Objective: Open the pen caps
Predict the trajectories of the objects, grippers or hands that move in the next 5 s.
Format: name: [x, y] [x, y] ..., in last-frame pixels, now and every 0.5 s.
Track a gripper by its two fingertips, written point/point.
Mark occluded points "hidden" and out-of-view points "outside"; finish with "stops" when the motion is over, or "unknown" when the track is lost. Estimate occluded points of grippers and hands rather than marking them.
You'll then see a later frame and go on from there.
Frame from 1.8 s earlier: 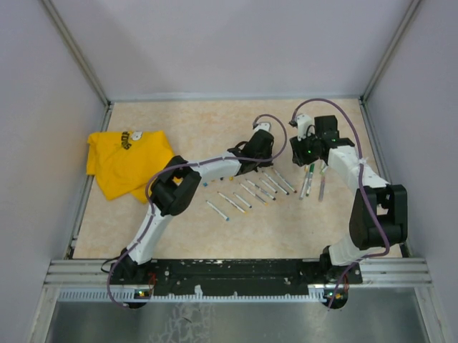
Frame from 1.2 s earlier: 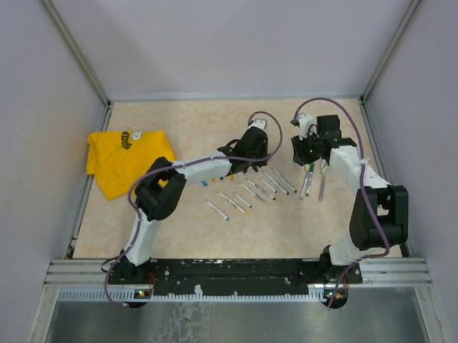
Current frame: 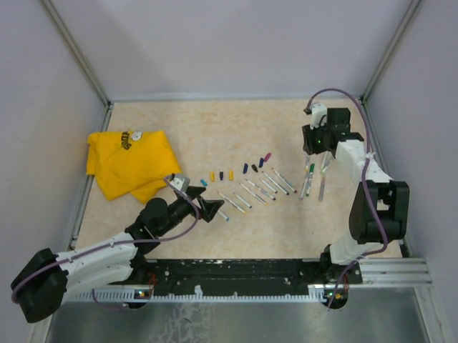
robot's right gripper: [305, 149]/[311, 146] [303, 153]/[310, 150] [303, 159]/[309, 157] [304, 160]/[311, 158] [305, 160]/[311, 158] [305, 160]/[311, 158] [305, 161]/[312, 159] stops

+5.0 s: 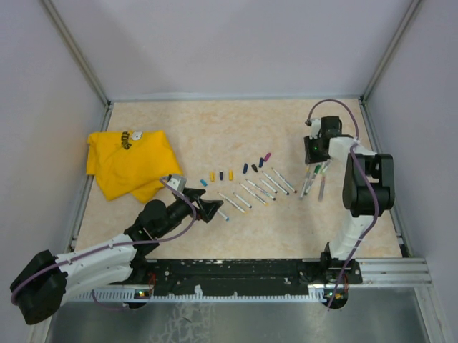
white marker body with yellow end: [308, 158] [308, 158] [307, 157] [306, 156] [297, 150] [279, 156] [260, 163] [248, 168] [245, 172] [244, 175] [243, 179]
yellow pen cap: hidden hidden [302, 144] [300, 143] [291, 134] [270, 141] [248, 148] [235, 154] [231, 159] [230, 163] [229, 167]
robot's left gripper: [205, 190]/[222, 200] [206, 190]/[222, 200] [206, 190]/[222, 200] [211, 193]/[226, 202] [207, 185]/[218, 191] [213, 176]/[221, 181] [216, 171]/[223, 175] [214, 169]/[222, 172] [217, 167]/[224, 166] [226, 158]/[232, 155] [233, 160]/[233, 160]
robot's right gripper: [306, 162]/[311, 162] [307, 162]/[311, 161] [308, 161]/[309, 161] [309, 158]/[309, 158] [299, 154]/[300, 153] [273, 157]/[274, 157] [257, 165]/[257, 165] [250, 173]/[250, 172] [247, 175]/[247, 174] [245, 177]/[245, 177] [245, 178]/[245, 178]

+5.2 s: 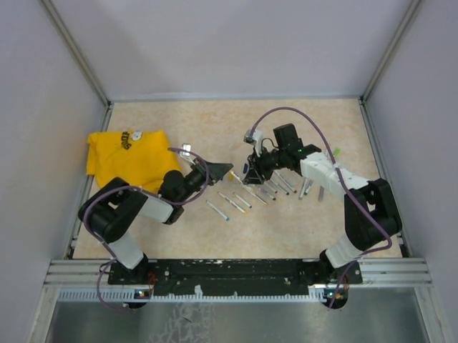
white marker body with yellow end: [242, 182] [239, 189] [238, 191] [238, 190] [234, 189] [266, 171] [287, 169] [289, 172] stops
yellow pen cap: [229, 169] hidden hidden hidden [191, 144] hidden hidden hidden hidden hidden hidden
robot's left gripper: [232, 165]/[232, 164] [228, 173]/[228, 173] [228, 174]/[229, 174] [229, 173]/[229, 173] [197, 140]/[198, 140] [191, 155]/[191, 155] [194, 167]/[194, 167] [197, 171]/[198, 171] stops
robot's right gripper: [243, 182]/[246, 177] [240, 187]/[244, 176] [238, 189]/[241, 180] [233, 196]/[233, 194] [232, 195]/[232, 193] [267, 174]/[268, 173] [290, 172]/[291, 171] [290, 176]/[291, 175] stops

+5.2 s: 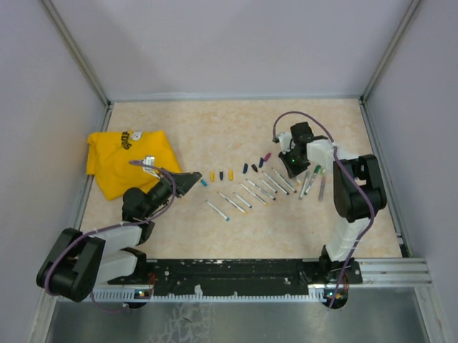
robot's left gripper: [199, 173]/[200, 173] [201, 175]/[202, 175] [211, 175]/[211, 175] [231, 178]/[232, 178] [245, 179]/[246, 179] [256, 179]/[257, 180] [269, 168]/[269, 169] [280, 155]/[281, 156] [278, 151]/[279, 152] [275, 151]/[279, 152] [270, 148]/[277, 150]
robot's right gripper: [291, 177]/[293, 175] [290, 177]/[294, 175] [290, 171]/[295, 167] [289, 161]/[295, 157] [290, 160]/[296, 156] [291, 159]/[298, 155] [296, 156]/[304, 152] [304, 154]/[311, 151] stops

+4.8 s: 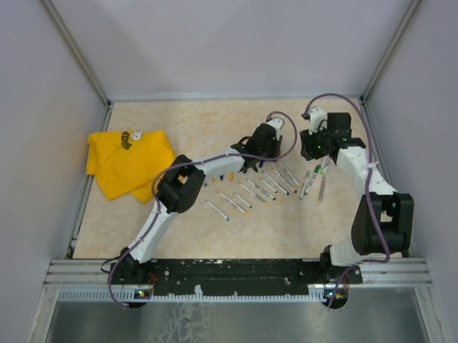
robot's left gripper: [273, 150]/[278, 152] [252, 151]/[260, 156] [221, 192]/[233, 200] [215, 194]/[227, 202] stops
robot's right gripper: [303, 153]/[310, 150] [312, 154]/[320, 152] [306, 168]/[310, 167] [304, 173]/[310, 172] [304, 174]/[309, 172] [302, 174]/[307, 172] [302, 175]/[307, 173] [302, 176]/[307, 174] [302, 181]/[307, 179] [304, 183]/[308, 181] [307, 182]/[310, 181]

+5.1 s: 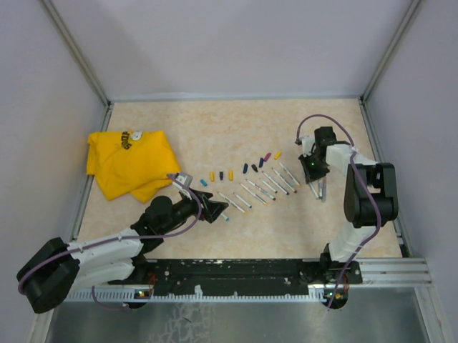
white marker with grey cap: [311, 186] [311, 186] [311, 186] [311, 186] [312, 185] [311, 183] [310, 181] [309, 179] [308, 177] stops
pinkish-grey pen: [324, 189] [325, 189] [331, 190] stops
robot's right gripper: [308, 182]/[310, 181] [307, 183]/[311, 182] [308, 184]/[312, 182] [309, 184]/[312, 183] [309, 184]/[312, 183] [308, 179]/[310, 178] [307, 177]/[309, 176] [306, 176]/[308, 175] [305, 174]/[307, 173] [304, 173]/[306, 173] [301, 173]/[303, 172]

